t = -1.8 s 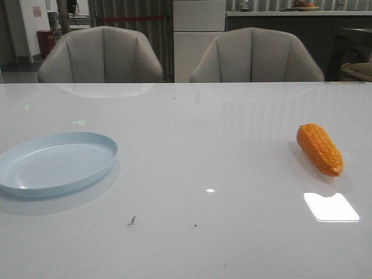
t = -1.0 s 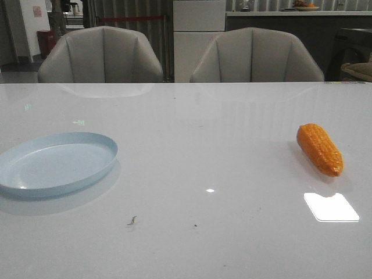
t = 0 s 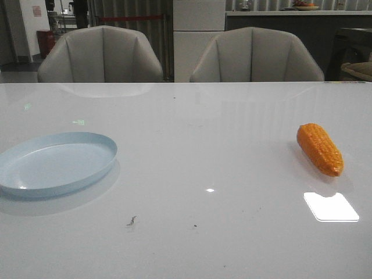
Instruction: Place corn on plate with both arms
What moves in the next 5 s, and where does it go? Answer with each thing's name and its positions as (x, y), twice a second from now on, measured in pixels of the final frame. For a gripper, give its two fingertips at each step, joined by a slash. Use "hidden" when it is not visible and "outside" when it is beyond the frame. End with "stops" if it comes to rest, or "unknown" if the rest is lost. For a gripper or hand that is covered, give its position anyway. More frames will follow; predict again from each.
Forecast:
light blue plate: (56, 164) (56, 164) (56, 164) (56, 164) (56, 164) (56, 164) (56, 164) (56, 164) (56, 164) (66, 162) (94, 137)
robot's left gripper: outside outside outside outside outside outside outside/(4, 93) outside/(27, 144) outside/(29, 160) (10, 163)/(18, 162) (23, 125)/(30, 124)

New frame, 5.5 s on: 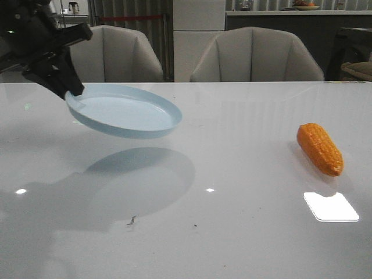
light blue plate: (124, 111) (202, 150) (197, 179) (198, 181) stops
robot's left gripper: (74, 98)/(80, 96) (145, 123)/(151, 121) (139, 147)/(152, 146) (134, 118)/(157, 115) outside outside outside outside outside outside outside
robot's right gripper: outside outside outside outside outside outside outside outside (309, 101)/(341, 101) (302, 137)/(332, 135) (300, 131)/(331, 127)

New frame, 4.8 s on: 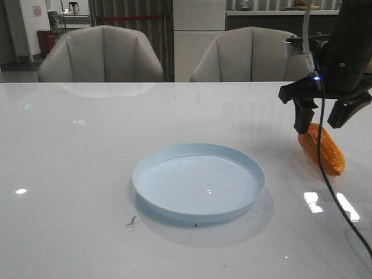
orange corn cob: (321, 149) (320, 149) (320, 149) (321, 148) (305, 124) (244, 113) (203, 144) (203, 163) (199, 171) stops
robot's right gripper: (301, 131)/(330, 128) (299, 132)/(333, 128) (292, 136)/(327, 134) (297, 156)/(327, 154) (286, 120)/(311, 115) (215, 121)/(237, 115) (177, 157)/(201, 148) (177, 174)/(203, 163) (173, 143)/(200, 135) outside outside

